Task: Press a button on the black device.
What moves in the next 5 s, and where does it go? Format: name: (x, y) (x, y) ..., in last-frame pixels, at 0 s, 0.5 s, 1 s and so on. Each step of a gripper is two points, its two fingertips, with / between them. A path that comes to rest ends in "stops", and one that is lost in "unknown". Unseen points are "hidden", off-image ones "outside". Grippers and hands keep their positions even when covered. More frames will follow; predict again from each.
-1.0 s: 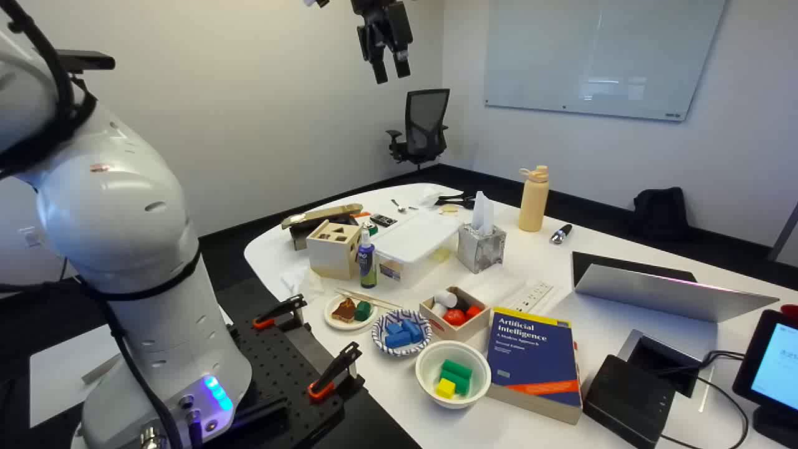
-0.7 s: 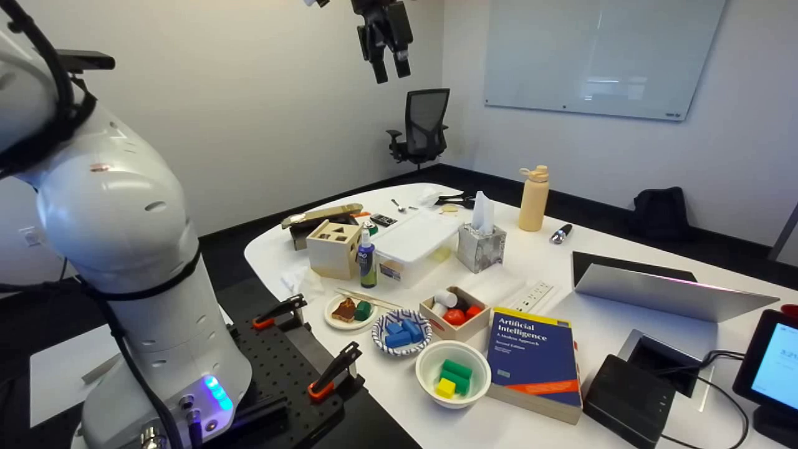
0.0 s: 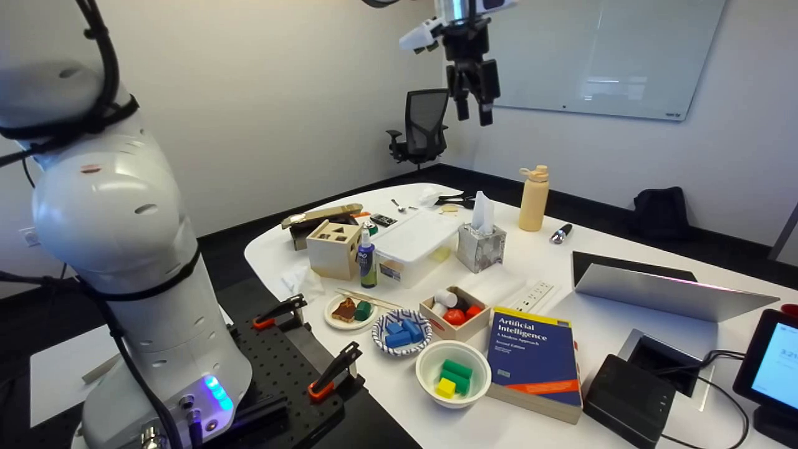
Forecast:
gripper: (486, 124)/(464, 119) (580, 169)/(556, 159) (609, 228)/(588, 211) (620, 277)/(600, 254) (608, 330)/(592, 304) (609, 351)/(602, 338) (601, 366)/(600, 366) (607, 367)/(606, 367) (604, 374)/(604, 373) (604, 374)/(604, 373) (606, 367)/(606, 367)

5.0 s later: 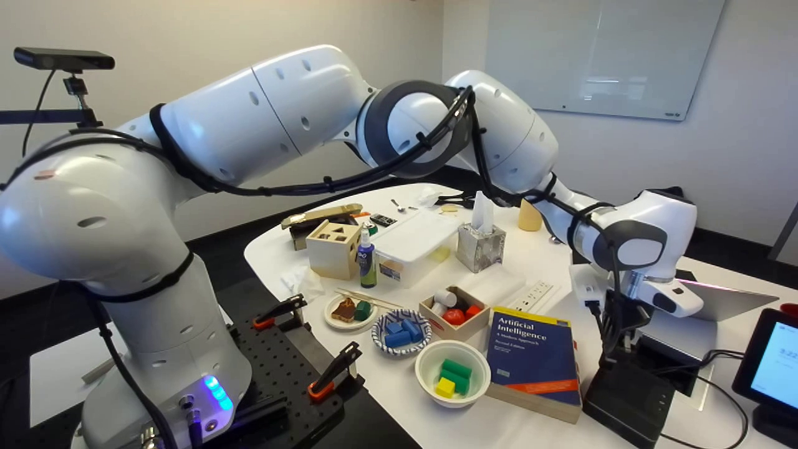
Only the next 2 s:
gripper: (606, 367)/(606, 367) (621, 314)/(618, 307) (602, 251)/(593, 235) (542, 194)/(532, 181) (489, 169)/(481, 158)

